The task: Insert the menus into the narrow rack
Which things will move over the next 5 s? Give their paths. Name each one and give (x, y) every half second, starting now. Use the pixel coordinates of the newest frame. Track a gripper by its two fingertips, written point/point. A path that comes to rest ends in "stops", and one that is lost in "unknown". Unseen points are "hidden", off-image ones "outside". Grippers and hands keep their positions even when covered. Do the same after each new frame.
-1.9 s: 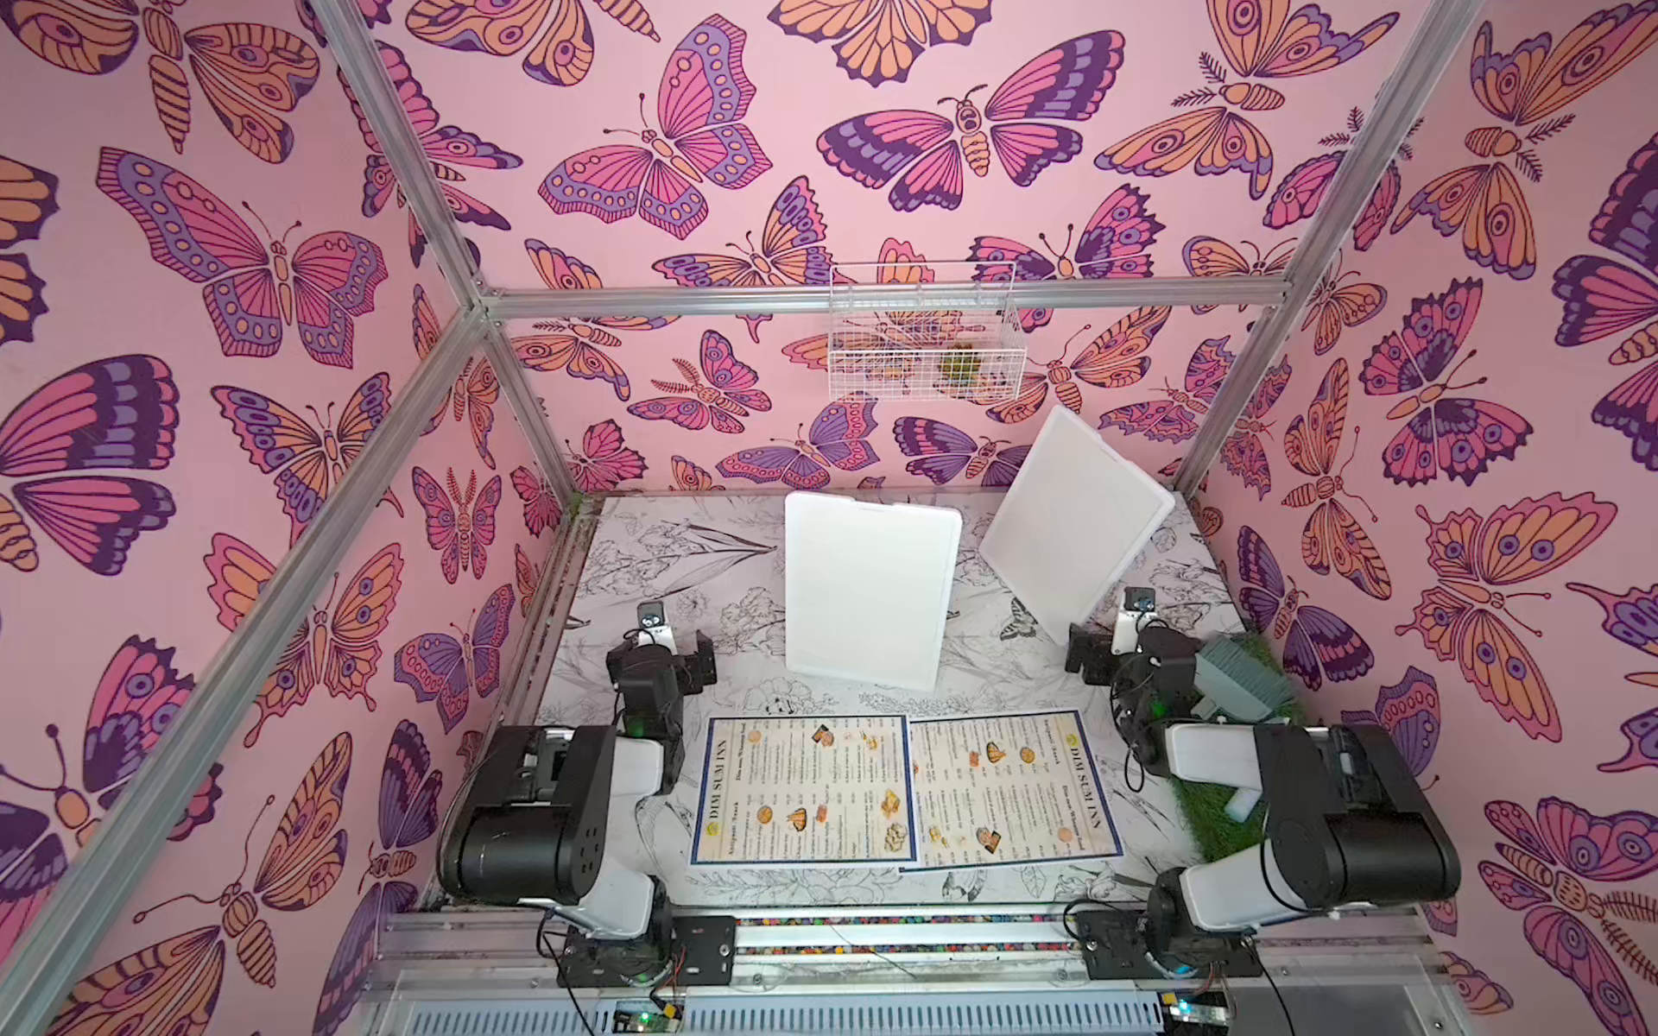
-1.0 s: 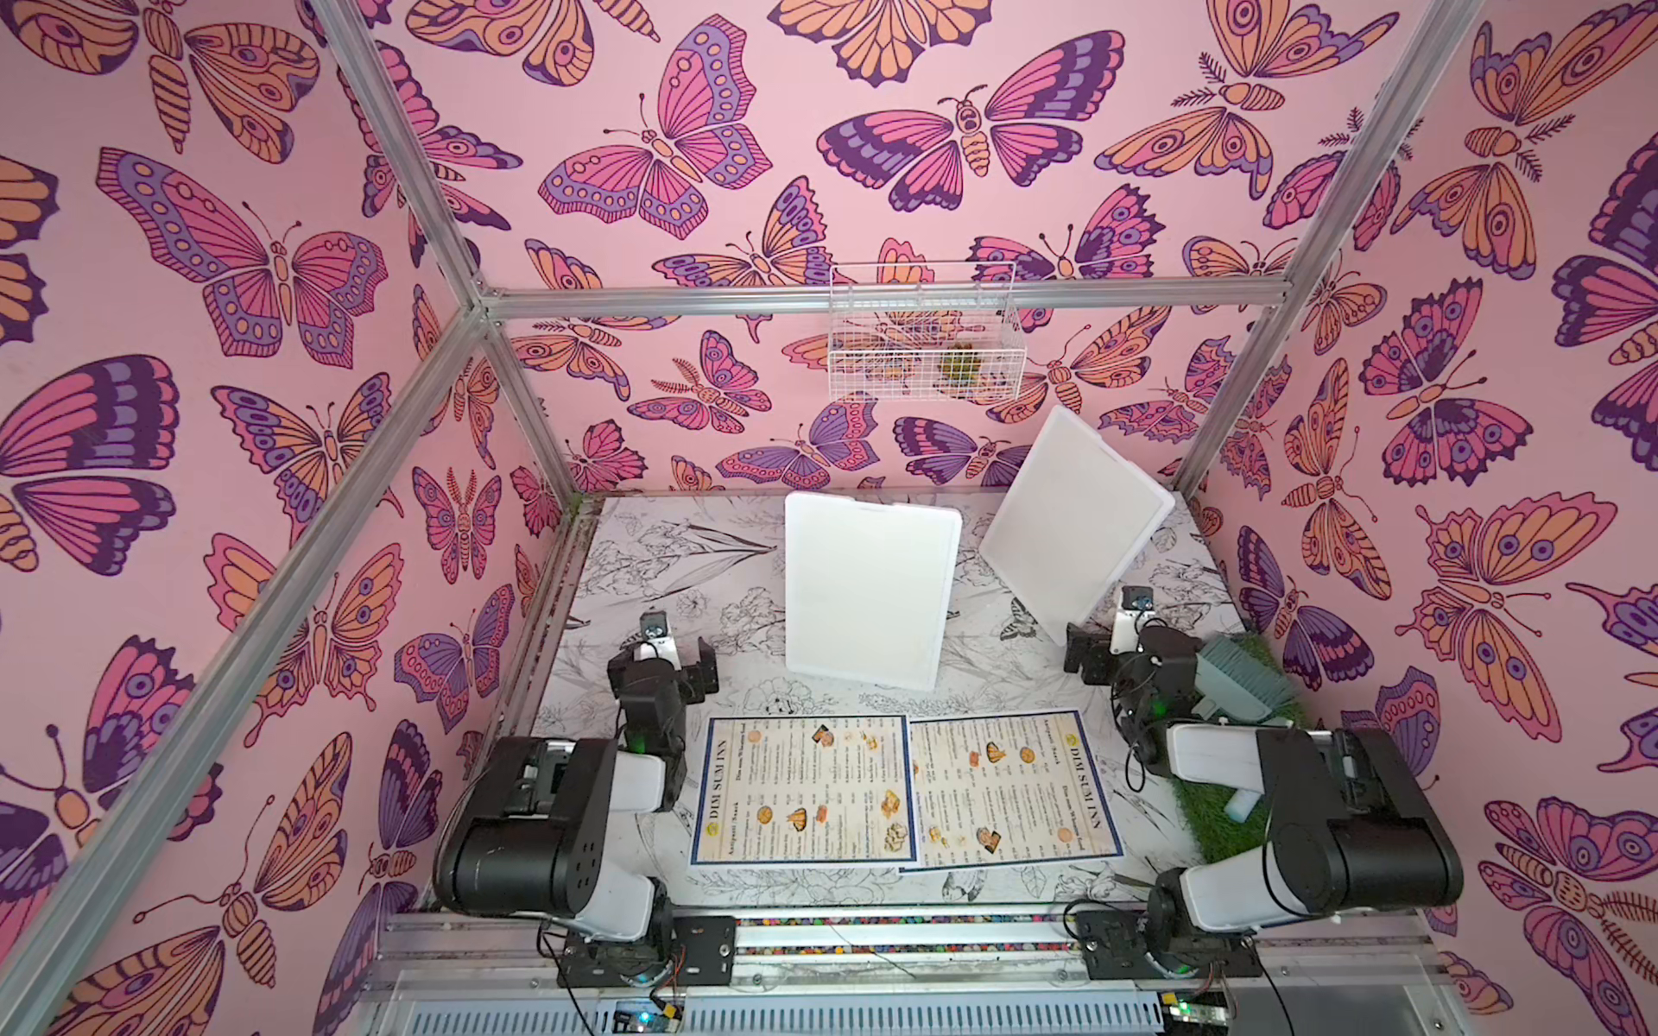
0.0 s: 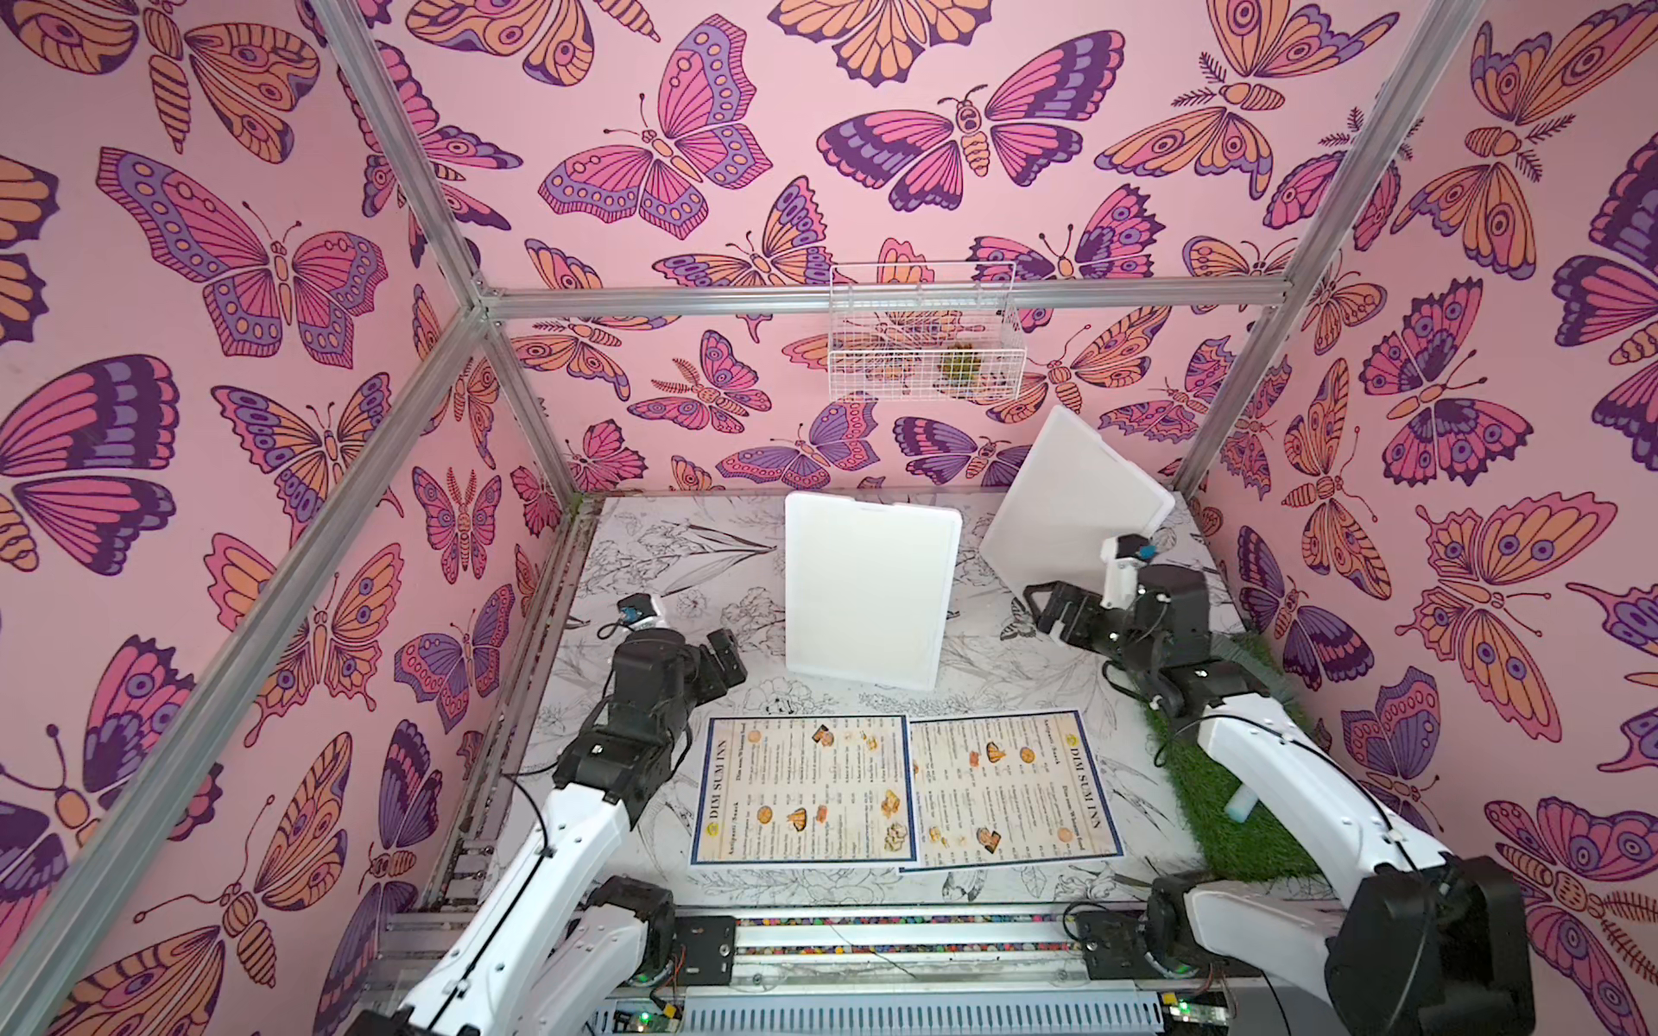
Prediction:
robot's left gripper: (669, 660)/(730, 634) (720, 667)/(779, 652) (724, 676)/(782, 663) (723, 679)/(781, 665) (710, 721)/(769, 695) (702, 799)/(762, 764) (687, 787)/(740, 746) (692, 790)/(744, 751) (697, 792)/(748, 752) (725, 775)/(771, 738) (756, 776)/(797, 740)
robot's right gripper: (1024, 593)/(1074, 609) (942, 683)/(989, 681) (928, 668)/(971, 668) (935, 658)/(977, 660) (925, 657)/(966, 653) (903, 724)/(940, 716) (895, 747)/(933, 753) (892, 759)/(928, 769) stops

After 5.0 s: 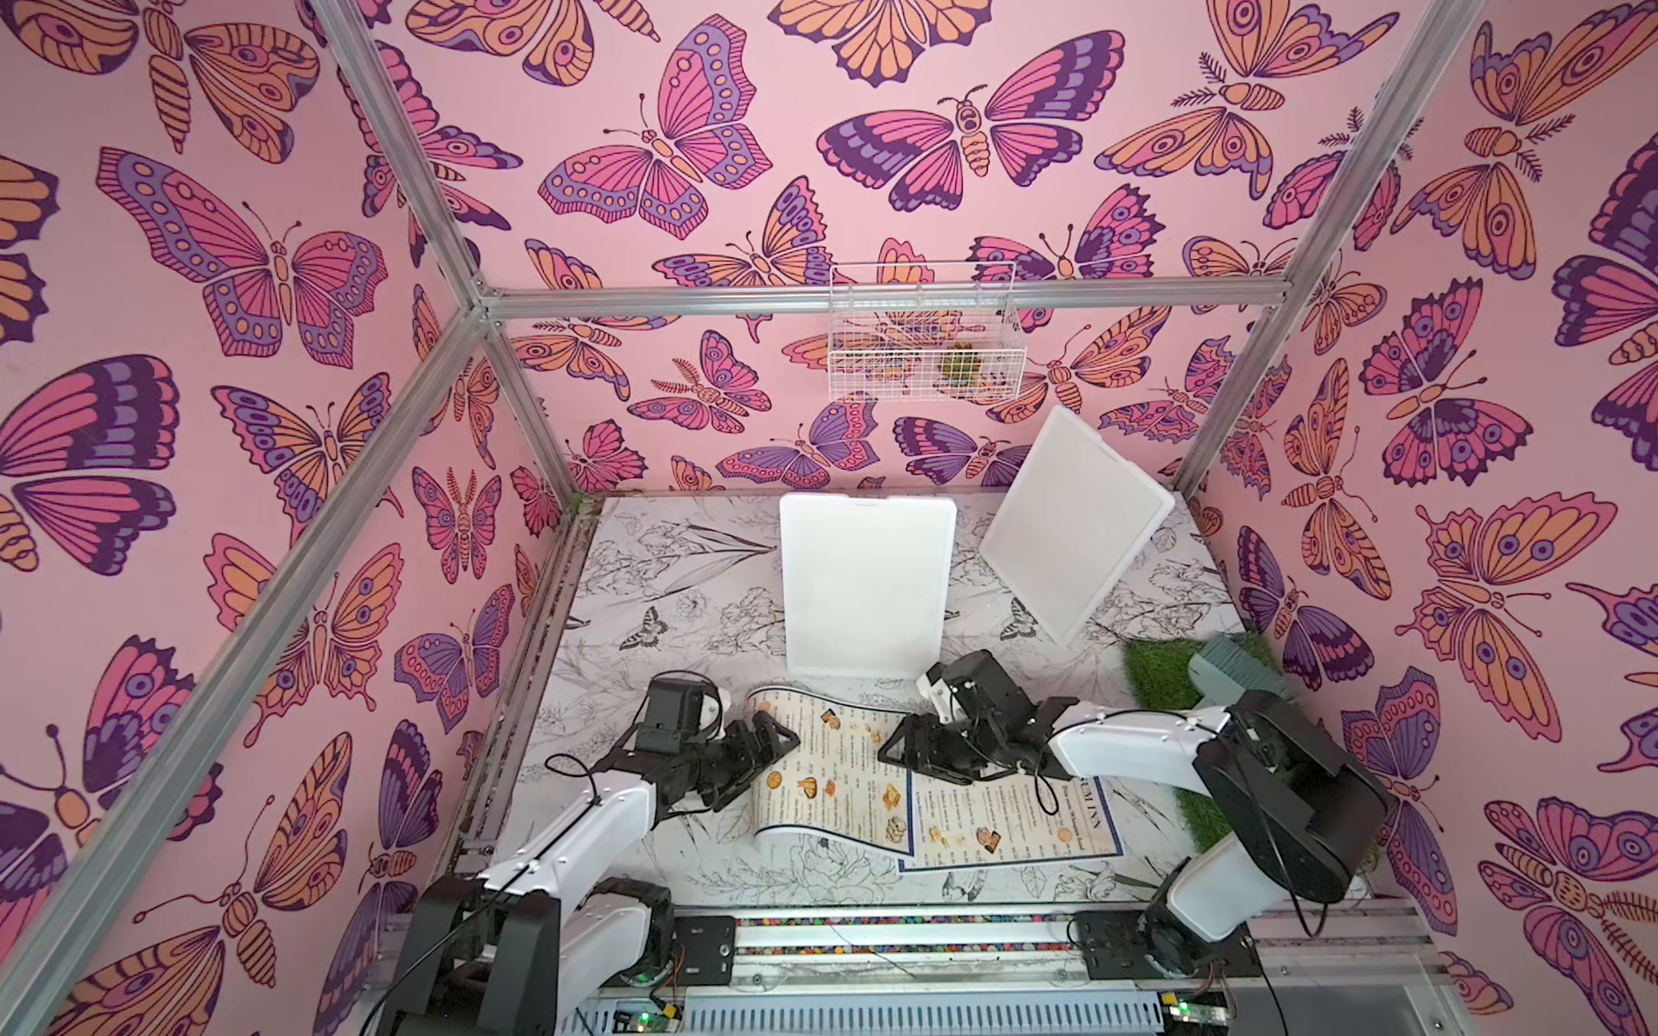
dim sum menu sheet: (829, 767) (837, 764) (842, 766) (843, 765) (842, 745) (867, 708) (883, 708) (888, 714) (889, 717) (889, 722) (886, 686)
robot's left gripper: (756, 776)/(797, 740) (776, 773)/(818, 741) (789, 766)/(824, 741) (801, 771)/(835, 752) (812, 740)/(839, 733) (844, 684)/(876, 694) (859, 678)/(890, 700) stops
robot's right gripper: (881, 757)/(916, 768) (881, 756)/(915, 767) (881, 756)/(915, 766) (882, 757)/(915, 767) (916, 740)/(960, 744) (972, 684)/(1022, 671) (930, 679)/(948, 643) (907, 664)/(913, 628) (894, 665)/(893, 638) (893, 664)/(891, 650) (892, 661)/(892, 660)

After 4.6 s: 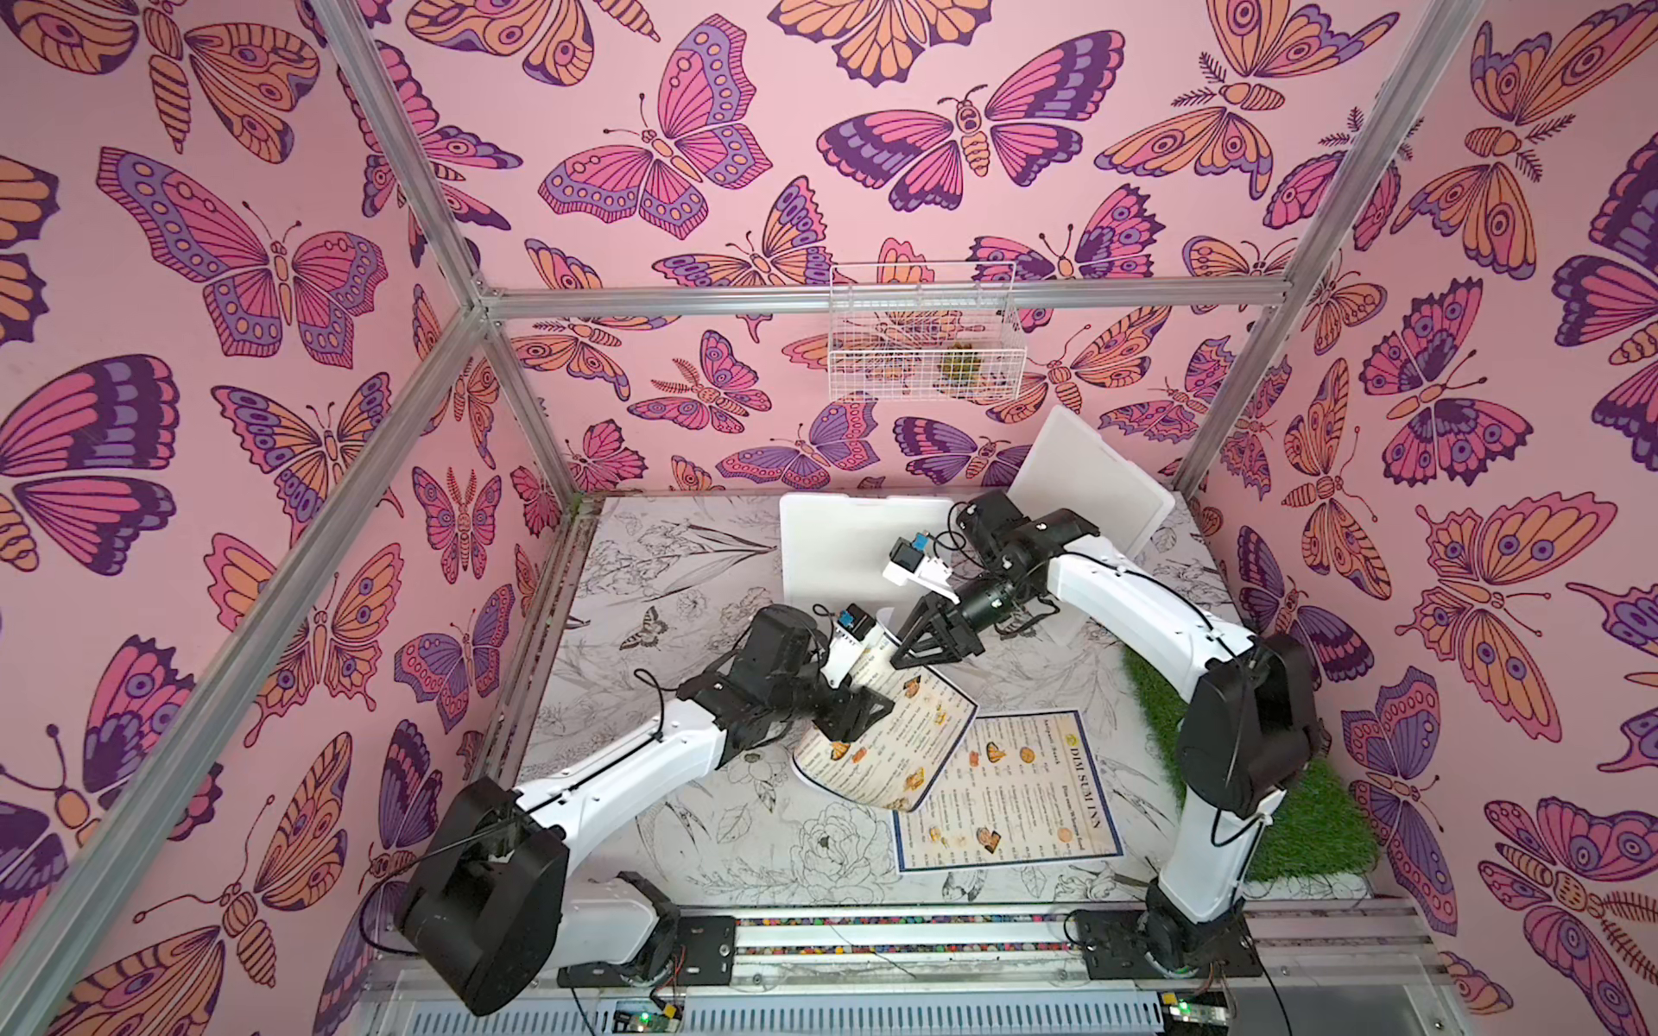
dim sum menu sheet: (889, 723) (886, 677) (883, 631) (881, 585) (920, 544) (917, 563) (911, 559) (911, 575) (913, 572) (914, 562) (911, 538)
robot's left gripper: (864, 680)/(892, 706) (859, 675)/(896, 708) (783, 638)/(839, 662) (762, 630)/(815, 642) (805, 574)/(846, 615) (821, 550)/(852, 610) (821, 580)/(827, 602) (819, 596)/(819, 597) (821, 593)/(822, 595) (827, 588)/(827, 589) (819, 541)/(819, 542)
robot's right gripper: (892, 663)/(890, 653) (892, 661)/(892, 660) (916, 635)/(916, 633) (895, 574)/(896, 572) (1011, 540)/(1012, 537) (1035, 554)/(1037, 551) (1023, 552)/(1024, 549) (999, 598)/(1011, 558) (985, 626)/(994, 586) (998, 624)/(1003, 594) (968, 571)/(981, 546)

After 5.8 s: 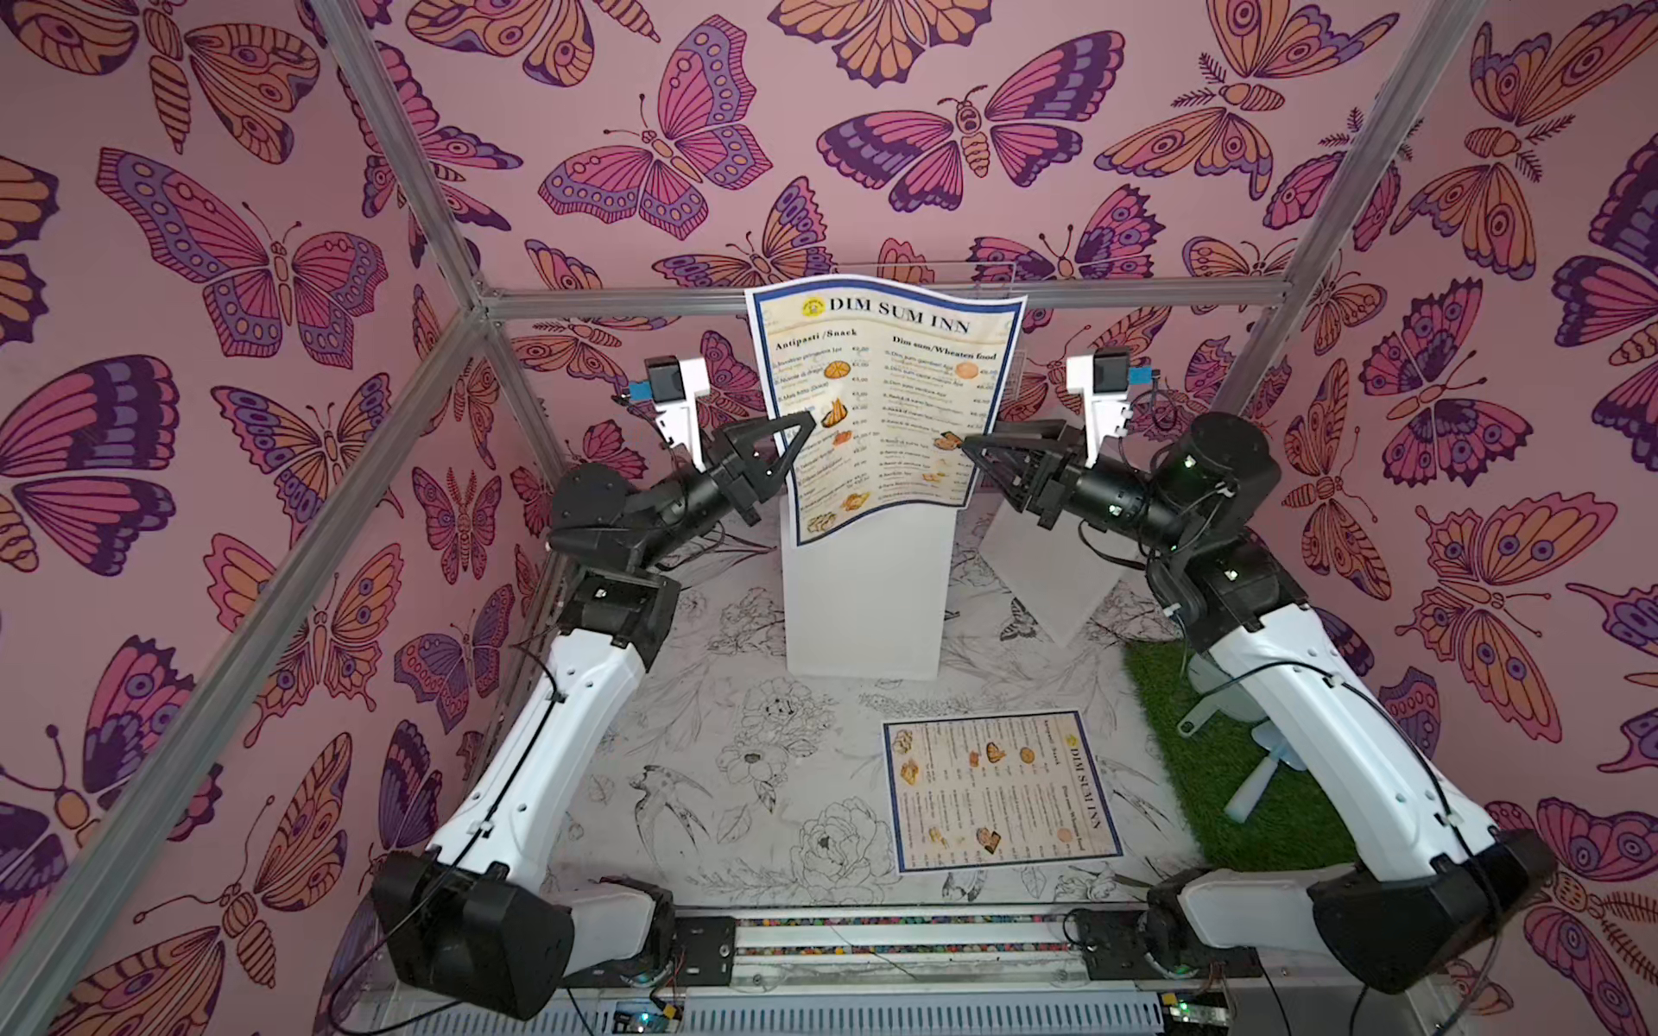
dim sum menu sheet: (881, 404) (878, 376) (880, 368) (885, 385) (880, 407) (871, 429) (863, 451) (860, 440) (858, 399) (873, 381) (889, 364)
robot's left gripper: (813, 416)/(813, 416) (822, 390)/(823, 390) (823, 373)/(824, 374) (826, 380)/(826, 381) (829, 424)/(830, 424) (816, 441)/(816, 441) (812, 443)/(813, 443) (809, 431)/(810, 431) (805, 404)/(806, 404) (820, 378)/(821, 378) (843, 360)/(843, 360)
robot's right gripper: (969, 439)/(979, 426) (968, 408)/(975, 385) (962, 418)/(963, 390) (960, 412)/(964, 392) (937, 427)/(946, 424) (921, 435)/(931, 438) (920, 421)/(928, 425) (916, 425)/(923, 426) (916, 437)/(923, 432) (924, 427)/(932, 420) (939, 417)/(949, 410)

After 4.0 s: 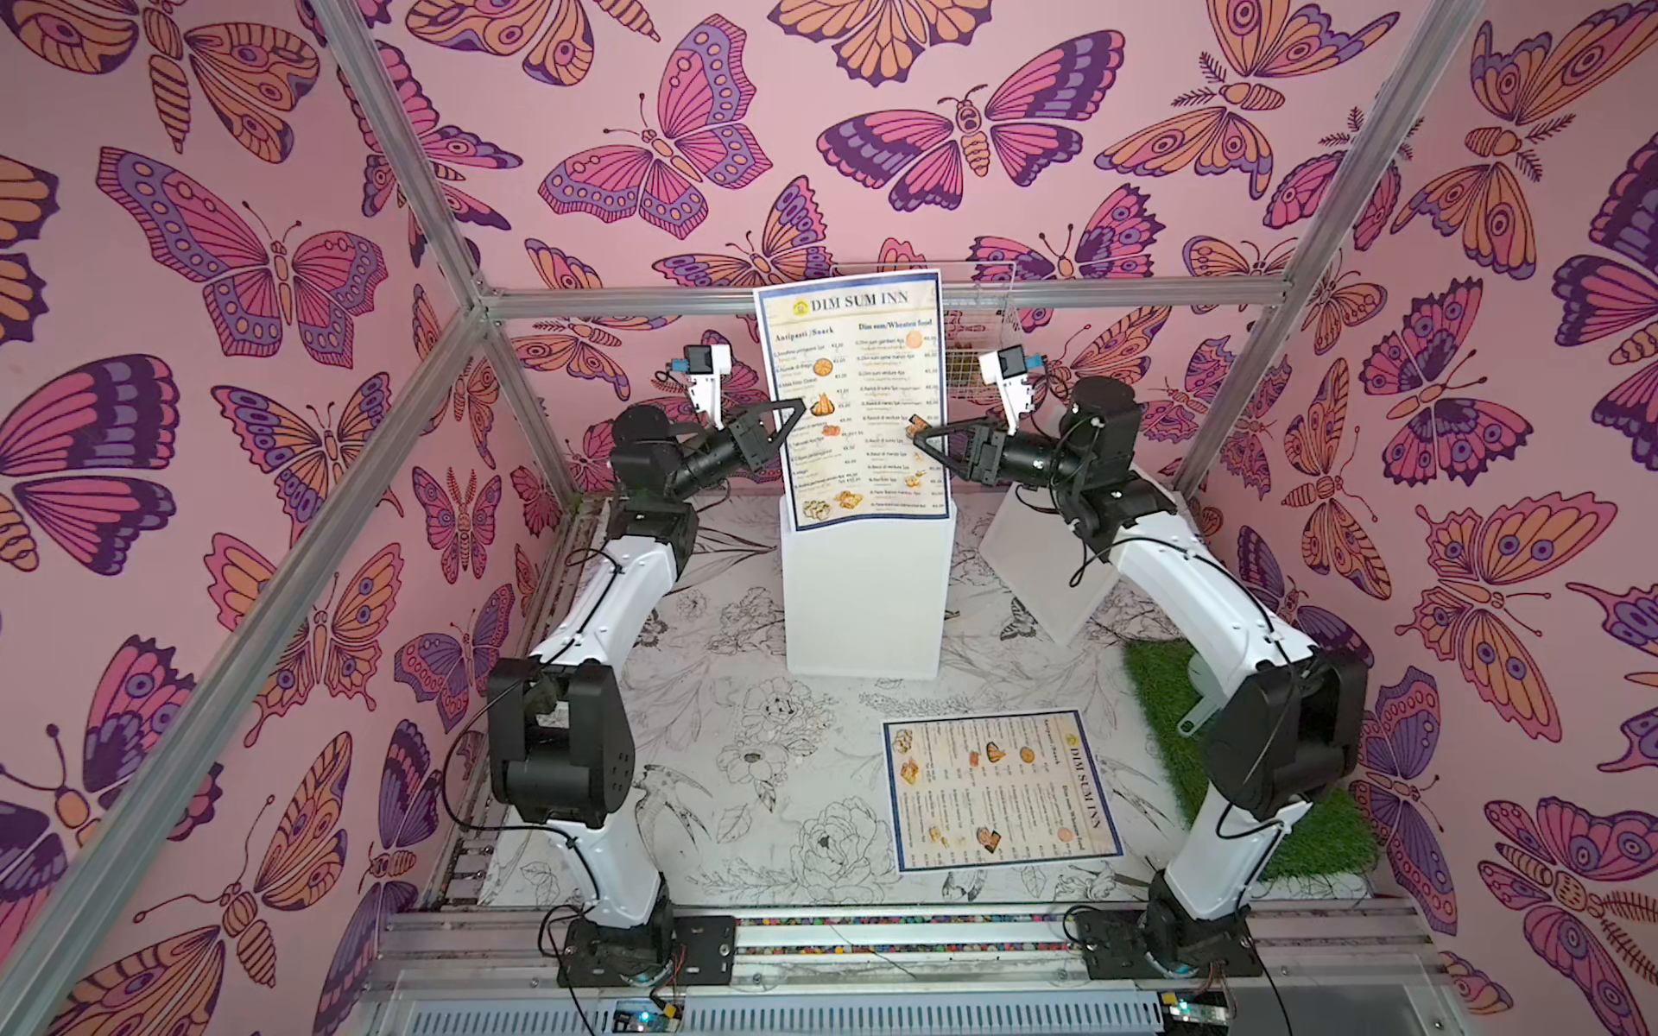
dim sum menu sheet: (858, 399) (873, 381) (889, 364) (901, 350) (900, 352) (900, 353) (899, 355) (900, 355) (901, 355) (895, 355) (888, 355)
robot's left gripper: (805, 404)/(806, 404) (820, 378)/(821, 378) (843, 360)/(843, 360) (857, 359)/(857, 359) (855, 372)/(856, 372) (853, 368)/(853, 368) (851, 366)/(852, 366) (855, 369)/(856, 369) (855, 371)/(855, 371) (849, 369)/(849, 369) (840, 376)/(840, 376)
robot's right gripper: (916, 437)/(923, 432) (924, 427)/(932, 420) (939, 417)/(949, 410) stops

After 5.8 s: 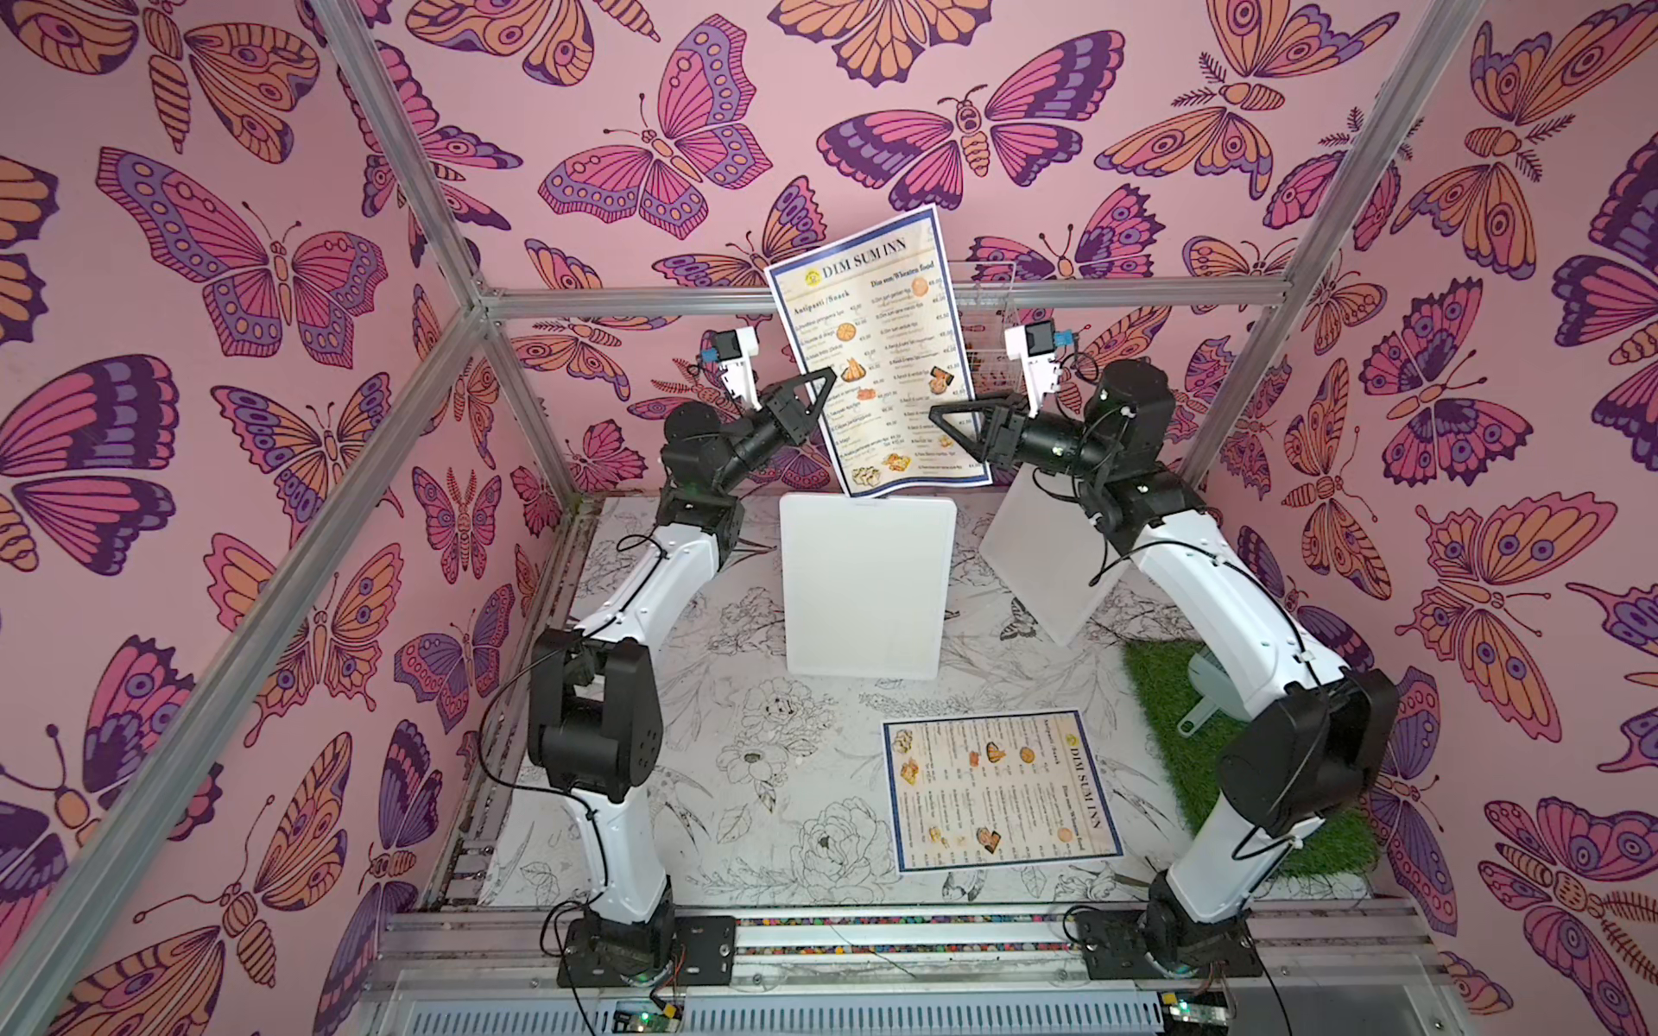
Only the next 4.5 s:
robot's right gripper: (932, 411)/(942, 404) (922, 415)/(932, 408) (931, 416)/(945, 408) (963, 402)/(978, 395) stops

